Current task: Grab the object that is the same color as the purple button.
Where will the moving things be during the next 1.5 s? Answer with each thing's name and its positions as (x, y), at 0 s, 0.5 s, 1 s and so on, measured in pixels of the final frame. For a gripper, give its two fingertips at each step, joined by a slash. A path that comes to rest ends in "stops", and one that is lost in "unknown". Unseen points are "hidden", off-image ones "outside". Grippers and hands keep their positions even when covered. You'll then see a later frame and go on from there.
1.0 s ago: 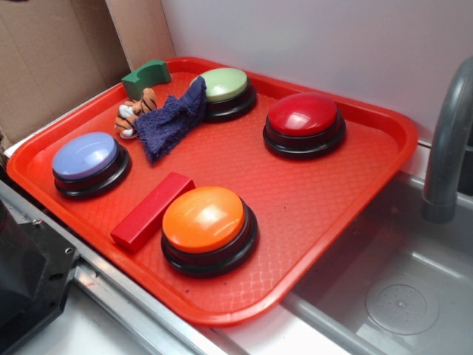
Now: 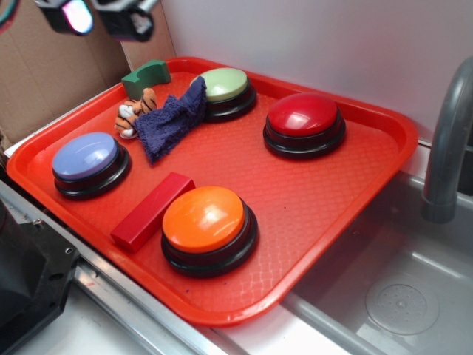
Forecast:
robot's right gripper: (85, 38)/(133, 41) (151, 80)/(191, 89) (165, 108)/(199, 121) (171, 116)/(202, 132)

